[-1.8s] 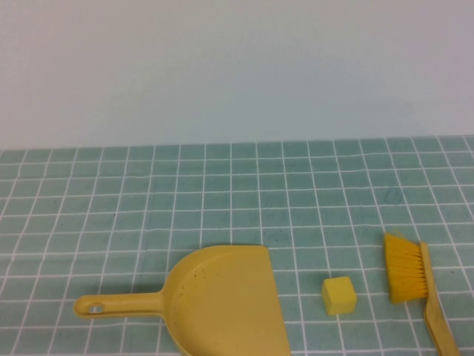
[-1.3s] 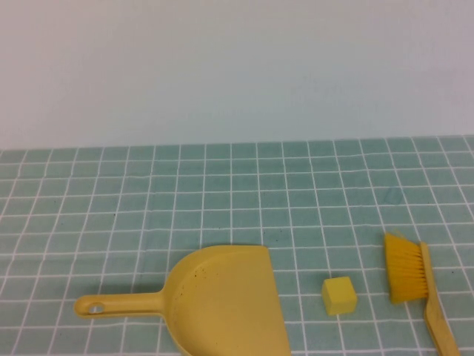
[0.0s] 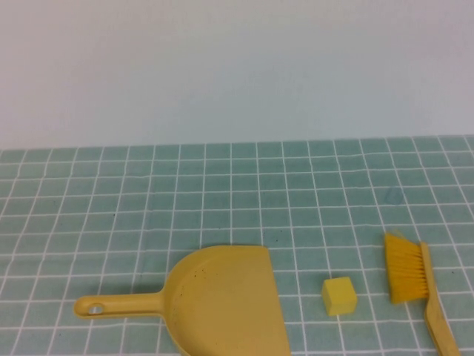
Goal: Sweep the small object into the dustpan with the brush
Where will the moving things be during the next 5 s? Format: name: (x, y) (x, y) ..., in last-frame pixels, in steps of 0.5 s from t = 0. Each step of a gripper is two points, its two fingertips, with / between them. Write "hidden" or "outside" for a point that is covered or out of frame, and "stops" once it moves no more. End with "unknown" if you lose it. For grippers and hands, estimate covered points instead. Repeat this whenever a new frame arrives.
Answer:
yellow brush: (421, 291) (421, 291) (421, 291) (421, 291) (421, 291) (420, 291) (417, 263) (414, 228) (400, 225) (390, 228) (389, 225)
robot's left gripper: outside (78, 235)/(78, 235) (132, 200)/(132, 200) (139, 208)/(139, 208) (140, 209)/(140, 209) (140, 209)/(140, 209) (141, 210)/(141, 210) (178, 223)/(186, 199) (272, 214)/(290, 184) (376, 185)/(407, 155) (404, 174)/(416, 162)
robot's right gripper: outside outside outside (471, 325)/outside outside outside outside (470, 322)/outside (445, 320)/(458, 312) (441, 326)/(455, 318) (438, 326)/(451, 319)

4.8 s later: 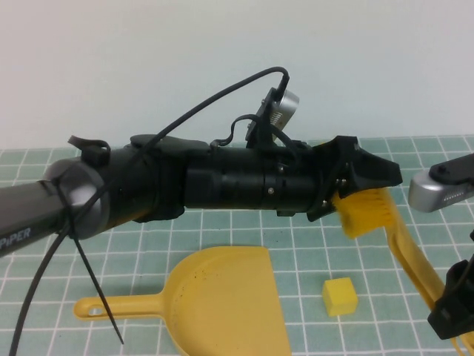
yellow brush: (390, 228) (387, 225) (378, 222) (357, 215) (332, 208) (335, 199) (340, 181) (338, 174) (370, 136) (386, 190) (381, 245)
robot's left gripper: (398, 182)/(423, 159) (409, 171)/(418, 161) (412, 177)/(421, 168) (364, 149)/(369, 142) (360, 146)/(364, 138) (360, 146)/(364, 138) (373, 96)/(377, 86) (371, 105)/(380, 79) (328, 189)/(363, 170) (161, 215)/(195, 243) (119, 266)/(134, 305)
robot's right gripper: (441, 326)/(454, 318) (430, 326)/(444, 319) (419, 333)/(447, 309) (437, 252)/(465, 239) (376, 256)/(384, 256) (369, 279)/(373, 277) (350, 291)/(352, 286) (338, 300)/(339, 297) (356, 227)/(361, 226) (425, 304)/(434, 301) (424, 337)/(433, 333)

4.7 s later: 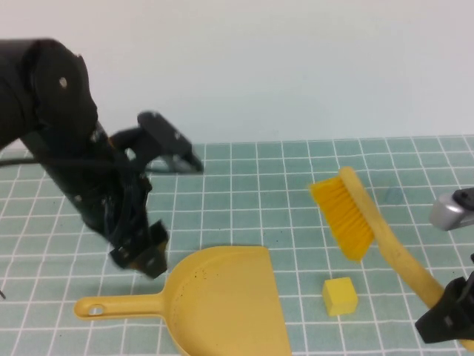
yellow brush: (381, 245) (380, 246) (390, 251) (413, 284) (409, 301) (328, 308) (320, 301) (335, 292) (346, 284) (357, 284) (368, 284)
yellow dustpan: (209, 306) (209, 306) (209, 306) (210, 315) (211, 304) (215, 308) (224, 307) (234, 303) (242, 300) (241, 306) (240, 311)
small yellow cube: (339, 296) (339, 296) (339, 296) (339, 296) (339, 296) (292, 305) (262, 305) (239, 301) (221, 298) (221, 303) (222, 308)
robot's left gripper: (154, 222)/(180, 252) (127, 266)/(139, 306) (147, 283)/(156, 321) (149, 310)/(151, 327) (150, 288)/(151, 306) (160, 292)/(161, 310) (163, 299)/(164, 317) (176, 291)/(178, 309) (182, 287)/(184, 305) (183, 286)/(185, 305) (183, 282)/(187, 311)
robot's right gripper: (427, 333)/(436, 329) (420, 336)/(429, 332) (430, 338)/(440, 335) outside outside outside outside outside outside outside outside

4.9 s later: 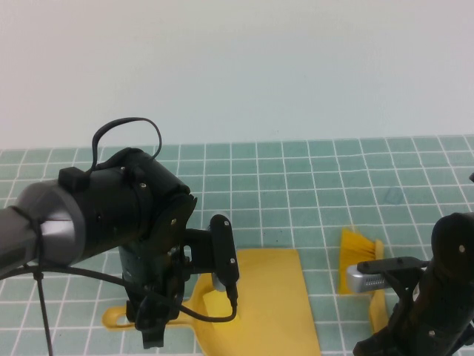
robot's left gripper: (182, 282)/(186, 309) (179, 279)/(185, 311) (187, 228)/(189, 232) (174, 202)/(175, 202) (203, 200)/(203, 200) (212, 202)/(212, 202) (117, 135)/(118, 135) outside outside stops
robot's right gripper: outside outside (465, 299)/(470, 296) outside outside outside outside outside outside outside outside

